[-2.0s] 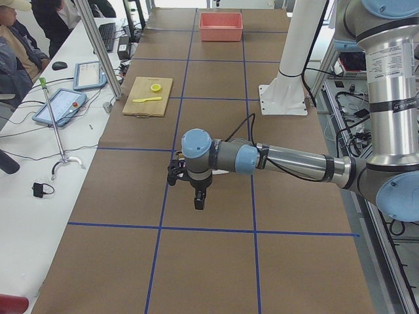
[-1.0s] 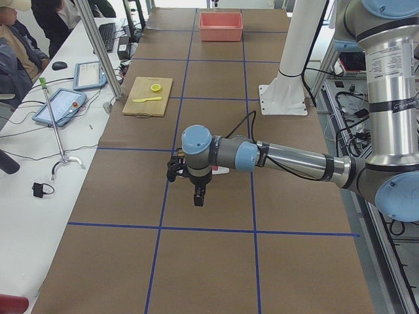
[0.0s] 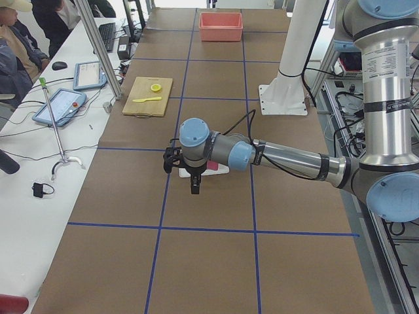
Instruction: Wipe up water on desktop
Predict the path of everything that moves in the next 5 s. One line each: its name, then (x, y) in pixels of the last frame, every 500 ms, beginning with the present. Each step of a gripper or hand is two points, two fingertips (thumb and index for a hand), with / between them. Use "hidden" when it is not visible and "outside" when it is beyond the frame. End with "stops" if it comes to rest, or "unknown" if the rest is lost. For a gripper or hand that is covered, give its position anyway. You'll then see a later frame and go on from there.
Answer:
red cloth: (207, 159) (207, 159) (206, 159) (206, 158) (203, 146) (199, 127) (195, 108) (196, 90) (199, 72) (201, 60) (200, 59)
hand on the left: (5, 27)/(10, 26) (11, 32)/(17, 31) (38, 54)/(43, 52) (57, 64)/(63, 64) (60, 61)/(67, 63) stops
hand on the right: (47, 61)/(44, 68) (47, 61)/(45, 68) (47, 61)/(49, 64) (51, 60)/(56, 60) (55, 58)/(61, 59) stops
robot's left gripper: (196, 190)/(198, 169) (196, 166)/(195, 147) (203, 161)/(202, 147) (205, 156)/(204, 149) (205, 151)/(205, 150) (204, 140)/(204, 139) (193, 107)/(193, 106) (198, 76)/(198, 76) (200, 59)/(200, 58) (202, 51)/(202, 51) (202, 50)/(201, 49)
robot's right gripper: (215, 9)/(211, 5) (215, 10)/(211, 7) (215, 11)/(211, 8) (215, 12)/(211, 8) (216, 12)/(212, 8) (215, 12)/(211, 8) (211, 16)/(208, 13) (212, 19)/(208, 16) (214, 24)/(209, 23) (218, 41)/(210, 40) (218, 50)/(211, 48)

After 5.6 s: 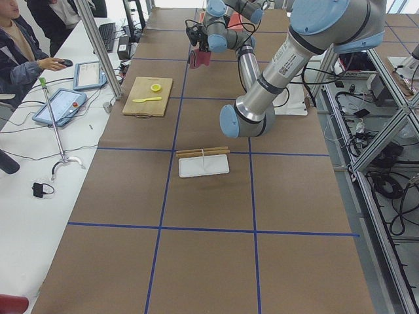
red cloth: (200, 58) (203, 59) (206, 57) (210, 56) (217, 59) (221, 61) hidden hidden (221, 58) (222, 64) (225, 73)
robot's left gripper: (201, 51)/(201, 50) (205, 51)/(205, 50) (209, 49)/(208, 48) (209, 47)/(209, 46) (209, 53)/(202, 43) (203, 71)/(197, 56) (196, 84)/(191, 68) (187, 101)/(183, 85) (181, 122)/(180, 105) (180, 135)/(180, 117) (182, 140)/(183, 122)
robot's right gripper: (216, 53)/(209, 50) (216, 55)/(209, 51) (215, 55)/(209, 51) (214, 53)/(213, 53) (217, 53)/(217, 53) (226, 64)/(226, 64) (230, 71)/(230, 71) (226, 62)/(226, 61) (225, 53)/(225, 52) (224, 66)/(224, 66) (228, 73)/(228, 73)

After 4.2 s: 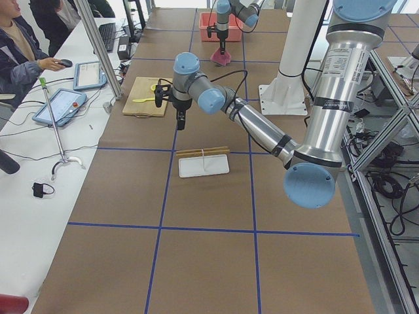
red cloth: (221, 58) (223, 67) (226, 73) (227, 71) (228, 69) (229, 80) (222, 74) (220, 60) (221, 42) (221, 26) (222, 26)
robot's left gripper: (180, 129)/(180, 112) (181, 135)/(181, 118) (182, 143)/(183, 125) (183, 147)/(184, 128) (183, 147)/(184, 128) (182, 146)/(184, 128) (183, 144)/(185, 126) (186, 143)/(187, 124) (186, 142)/(188, 123) (188, 143)/(190, 124) (189, 146)/(190, 127)
robot's right gripper: (223, 56)/(223, 55) (226, 71)/(226, 71) (227, 68)/(227, 68) (228, 56)/(228, 55) (231, 67)/(231, 66) (232, 81)/(232, 80) (223, 75)/(223, 74) (225, 60)/(225, 59) (227, 44)/(227, 43) (223, 22)/(223, 22) (225, 9)/(225, 9)

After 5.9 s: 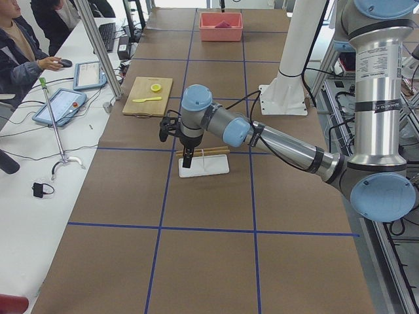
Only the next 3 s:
hand on the left: (58, 61)/(63, 65) (36, 38)/(40, 38) (14, 16)/(18, 11) (8, 9)/(11, 3) (8, 9)/(12, 3) (26, 34)/(30, 32) (44, 59)/(48, 62)
hand on the right: (54, 59)/(61, 59) (52, 60)/(54, 63) (49, 61)/(47, 66) (48, 61)/(44, 67) (48, 61)/(44, 67) (48, 61)/(48, 67) (48, 61)/(52, 67)
robot's left gripper: (186, 167)/(189, 147) (178, 210)/(186, 189) (185, 225)/(191, 202) (189, 227)/(192, 203) (191, 218)/(191, 194) (197, 223)/(197, 199) (193, 231)/(194, 207)

